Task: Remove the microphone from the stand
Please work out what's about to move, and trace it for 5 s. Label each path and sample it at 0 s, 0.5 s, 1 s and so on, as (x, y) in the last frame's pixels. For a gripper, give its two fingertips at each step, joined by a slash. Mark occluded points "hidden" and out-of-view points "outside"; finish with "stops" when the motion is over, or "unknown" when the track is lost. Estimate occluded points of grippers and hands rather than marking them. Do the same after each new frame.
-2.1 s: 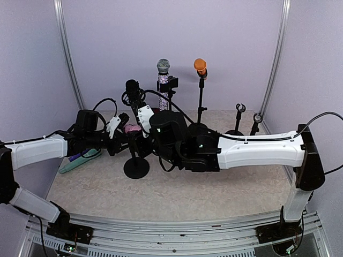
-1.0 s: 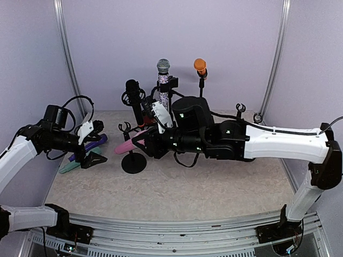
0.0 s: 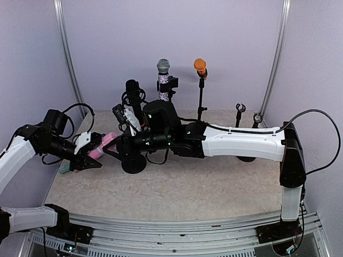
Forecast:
pink microphone: (99, 150) (86, 174) (79, 177) (76, 174) (75, 170) stops
short black microphone stand: (132, 152) (132, 152) (132, 152) (132, 152) (152, 150) (191, 143) (218, 135) (226, 133) stops
robot's left gripper: (101, 158)/(101, 165) (84, 177)/(86, 183) (75, 179)/(77, 185) (72, 172)/(78, 187) (74, 154)/(82, 170) (82, 147)/(90, 163) (83, 146)/(91, 163) (83, 145)/(91, 162) (82, 141)/(91, 159) (81, 140)/(90, 158) (81, 138)/(90, 156)
robot's right gripper: (104, 149)/(115, 142) (120, 128)/(138, 121) (116, 132)/(134, 122) (121, 132)/(128, 128) (139, 132)/(144, 128) (188, 124)/(194, 121) (222, 113)/(227, 111) (222, 110)/(241, 104) (202, 78)/(222, 67) (195, 69)/(211, 58) (191, 68)/(199, 61)

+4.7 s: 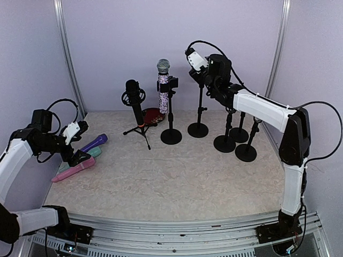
orange microphone: hidden hidden hidden hidden hidden (131, 98) (136, 100) (142, 105) (143, 108) (141, 96) (135, 92)
black telescopic microphone stand: (199, 111) (198, 113) (184, 135) (159, 148) (142, 150) (140, 149) (145, 150) (152, 148) (154, 148) stops
robot's left gripper: (81, 139)/(90, 156) (81, 138)/(90, 156) (83, 133)/(92, 150) (110, 123)/(118, 136) (128, 115)/(134, 123) (139, 122)/(141, 125) (145, 119)/(146, 121) (152, 118)/(153, 121) (155, 119)/(156, 123) (155, 117)/(157, 121) (143, 119)/(149, 133)
robot's right gripper: (194, 68)/(205, 59) (191, 69)/(200, 62) (174, 83)/(184, 75) (140, 94)/(151, 83) (117, 101)/(127, 89) (117, 100)/(127, 89) (123, 102)/(133, 90) (131, 106)/(141, 94) (132, 109)/(142, 96) (121, 107)/(134, 91) (129, 70)/(149, 54)

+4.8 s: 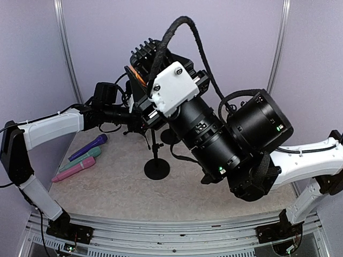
orange microphone: (140, 81) (129, 105) (117, 130) (109, 144) (102, 155) (95, 167) (94, 175) (95, 180) (94, 179) (93, 170) (92, 168)
robot's left gripper: (154, 117)/(158, 123) (111, 112)/(115, 132) (108, 131)/(106, 151) (110, 140)/(109, 148) (100, 163)/(102, 170) (89, 172)/(92, 178) (87, 160)/(94, 177) (99, 164)/(105, 184) (95, 162)/(100, 182) (95, 142)/(103, 163) (99, 140)/(106, 162)
robot's right gripper: (128, 66)/(150, 49) (132, 80)/(148, 69) (108, 127)/(119, 118) (104, 127)/(114, 119) (138, 125)/(153, 113) (173, 131)/(183, 131) (164, 140)/(172, 145) (160, 141)/(166, 146) (159, 141)/(163, 145) (160, 142)/(160, 142) (163, 150)/(165, 152)

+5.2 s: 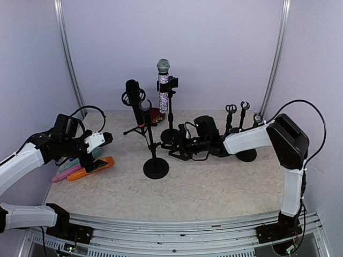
robot's left gripper: (99, 142)/(106, 164) (99, 143)/(106, 164) (98, 142)/(105, 164) (98, 142)/(105, 164) (98, 142)/(105, 164) (108, 129)/(116, 150) (137, 120)/(147, 135) (146, 117)/(155, 126) (143, 115)/(152, 124) (137, 115)/(145, 127) (118, 118)/(126, 133)
robot's right gripper: (161, 146)/(168, 154) (160, 139)/(166, 148) (156, 128)/(161, 136) (156, 135)/(162, 142) (154, 139)/(157, 142) (156, 140)/(158, 142) (156, 140)/(157, 142) (160, 140)/(161, 141) (163, 143)/(163, 143) (162, 143)/(170, 151) (157, 148)/(161, 157)

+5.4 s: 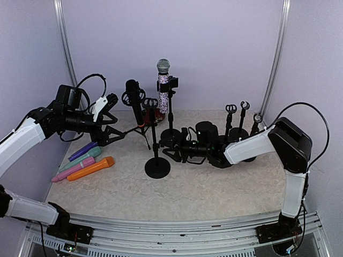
black telescopic microphone stand: (155, 146) (155, 146) (155, 147) (155, 147) (155, 147) (156, 147) (161, 146) (163, 145) stops
robot's left gripper: (117, 121)/(124, 136) (117, 122)/(124, 137) (117, 123)/(124, 138) (118, 120)/(125, 135) (121, 121)/(127, 137) (129, 124)/(135, 139) (148, 112)/(155, 121) (153, 113)/(159, 120) (153, 112)/(159, 120) (153, 115)/(158, 125) (123, 116)/(129, 129)
robot's right gripper: (160, 142)/(163, 151) (160, 144)/(162, 150) (158, 143)/(159, 147) (159, 144)/(160, 146) (161, 146)/(162, 147) (161, 145)/(162, 146) (166, 145)/(166, 145) (167, 145)/(168, 146) (166, 146)/(168, 145) (165, 156)/(175, 149) (171, 146)/(178, 147)

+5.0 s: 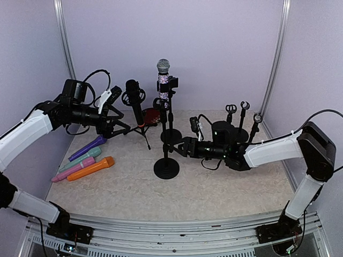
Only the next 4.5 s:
black telescopic microphone stand: (165, 146) (165, 146) (165, 146) (165, 145) (165, 145) (167, 146) (167, 151) (167, 156) stops
robot's left gripper: (123, 116)/(129, 129) (112, 121)/(118, 134) (111, 122)/(117, 135) (113, 123)/(118, 135) (113, 124)/(119, 136) (113, 123)/(119, 135) (112, 123)/(118, 134) (112, 123)/(118, 134) (112, 123)/(117, 134) (111, 120)/(117, 131)
robot's right gripper: (171, 146)/(178, 147) (168, 148)/(172, 149) (171, 151)/(171, 151) (171, 149)/(172, 149) (172, 151)/(173, 150) (172, 155)/(177, 145) (180, 135)/(193, 128) (174, 145)/(182, 150) (160, 141)/(173, 136) (165, 140)/(168, 138)

